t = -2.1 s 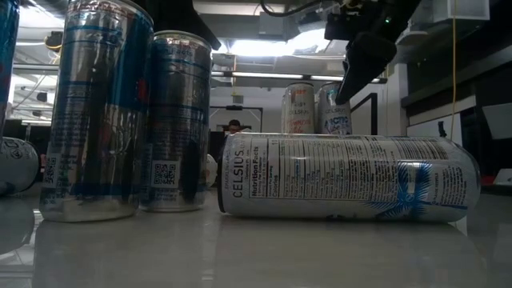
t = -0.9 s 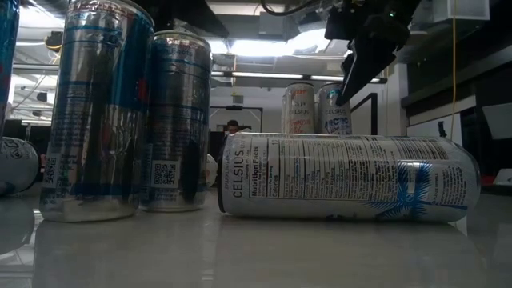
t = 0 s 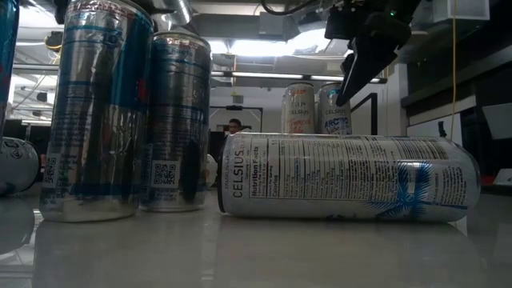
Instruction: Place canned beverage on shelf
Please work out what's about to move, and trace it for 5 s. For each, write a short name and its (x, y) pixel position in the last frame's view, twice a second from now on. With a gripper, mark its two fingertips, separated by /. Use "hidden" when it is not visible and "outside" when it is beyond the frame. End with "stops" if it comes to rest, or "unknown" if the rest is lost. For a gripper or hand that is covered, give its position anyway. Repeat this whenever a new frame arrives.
white and yellow Celsius can: (194, 170) (194, 170) (194, 170) (194, 170) (194, 170) (195, 170) (196, 170) (195, 167) (194, 164) (195, 155) (196, 144)
robot's left gripper: (128, 118)/(148, 92) (88, 127)/(121, 105) (78, 153)/(110, 141) (89, 155)/(122, 140) (97, 154)/(131, 137) (113, 152)/(147, 138) (111, 181)/(145, 176) (121, 182)/(148, 178) (119, 164)/(145, 152) (110, 141)/(140, 119) (126, 114)/(163, 89)
robot's right gripper: (346, 92)/(340, 101) (345, 92)/(340, 101) (342, 90)/(337, 99) (338, 88)/(334, 98) (338, 88)/(334, 98) (338, 88)/(334, 98) (338, 88)/(334, 98) (338, 87)/(334, 98) (335, 79)/(328, 93) (300, 43)/(296, 64) (281, 41)/(275, 59)

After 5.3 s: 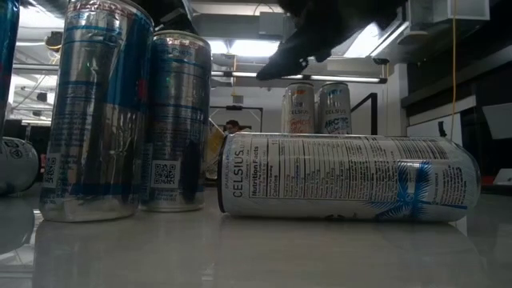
white and yellow Celsius can: (197, 138) (212, 127) (225, 117) (229, 114) (230, 112) (232, 111) (235, 110) (236, 112) (236, 111) (233, 106) (231, 101)
robot's left gripper: (138, 111)/(175, 88) (169, 111)/(199, 85) (172, 119)/(197, 90) (173, 119)/(194, 90) (173, 119)/(192, 90) (179, 114)/(198, 84) (178, 115)/(197, 85) (179, 115)/(197, 86) (191, 111)/(209, 86) (203, 99)/(218, 77) (210, 90)/(223, 71)
robot's right gripper: (268, 54)/(257, 72) (240, 71)/(234, 85) (227, 73)/(224, 85) (224, 77)/(227, 85) (234, 98)/(237, 100) (228, 112)/(229, 107) (227, 114)/(228, 109) (228, 114)/(230, 111) (229, 116)/(237, 117) (223, 108)/(237, 115) (224, 102)/(240, 109)

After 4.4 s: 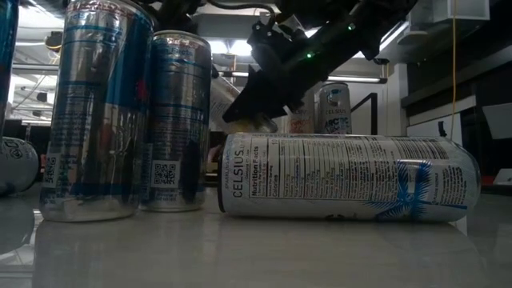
white and yellow Celsius can: (234, 107) (232, 102) (229, 94) (232, 92) (234, 90) (236, 70) (237, 58) (232, 58) stops
robot's left gripper: (200, 101)/(215, 79) (208, 94)/(222, 74) (209, 81)/(219, 63) (208, 84)/(222, 59) (204, 84)/(223, 63) (214, 68)/(233, 42) (220, 54)/(239, 26) (223, 50)/(240, 22) (224, 50)/(241, 21) (221, 51)/(239, 25) (223, 47)/(237, 26)
robot's right gripper: (225, 111)/(237, 117) (224, 103)/(240, 110) (220, 95)/(237, 103) (219, 93)/(236, 102) (229, 95)/(248, 100) (229, 71)/(250, 80) (228, 57)/(249, 68) (228, 57)/(249, 68) (218, 54)/(238, 67) (220, 55)/(240, 68) (216, 53)/(236, 68)

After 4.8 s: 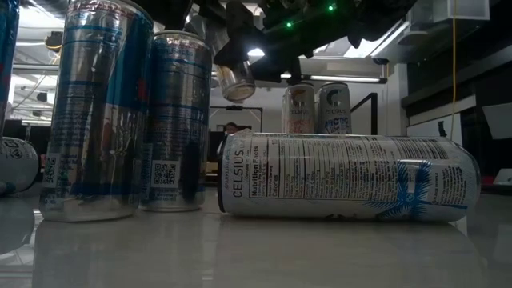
white and yellow Celsius can: (230, 59) (229, 61) (229, 63) (228, 64) (230, 66) (233, 66) (245, 64) (260, 87) (263, 114) (262, 122) (263, 126)
robot's left gripper: (222, 48)/(238, 26) (224, 45)/(236, 28) (224, 46)/(236, 29) (224, 46)/(236, 30) (224, 46)/(236, 31) (231, 45)/(240, 31) (245, 42)/(250, 34) (265, 72)/(266, 64) (270, 98)/(270, 92) (271, 106)/(270, 103) (273, 116)/(272, 113)
robot's right gripper: (218, 54)/(237, 68) (216, 53)/(236, 68) (214, 51)/(237, 69) (216, 50)/(238, 64) (226, 40)/(247, 55) (280, 13)/(291, 29) outside outside outside stops

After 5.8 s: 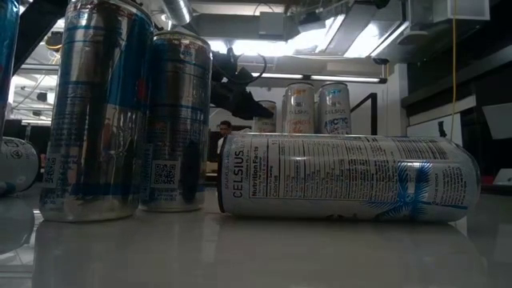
robot's left gripper: (273, 119)/(273, 116) (273, 120)/(273, 117) (269, 124)/(274, 120) (271, 120)/(276, 116) (272, 113)/(279, 110) (272, 116)/(282, 115) (271, 116)/(282, 117) (275, 116)/(282, 115) (275, 116)/(280, 114) (274, 115)/(282, 114) (276, 111)/(284, 109)

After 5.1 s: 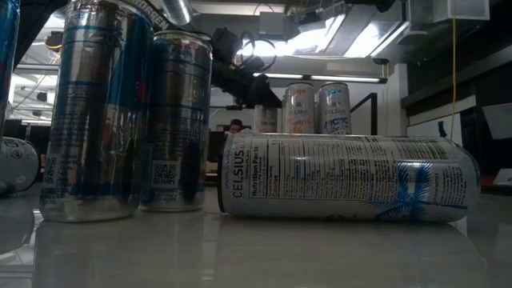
blue and silver Red Bull can: (176, 122) (176, 122) (176, 122) (176, 122) (176, 122) (176, 122) (176, 122) (176, 122) (176, 122) (177, 123) (191, 126)
robot's left gripper: (277, 108)/(285, 106) (280, 97)/(289, 94) (275, 82)/(283, 73) (248, 67)/(251, 46) (234, 33)/outside (216, 20)/outside (207, 52)/(186, 4) (196, 70)/(180, 27) (198, 88)/(180, 55) (194, 89)/(182, 67) (214, 101)/(222, 86)
robot's right gripper: outside outside outside outside/(344, 1) outside/(336, 24) stops

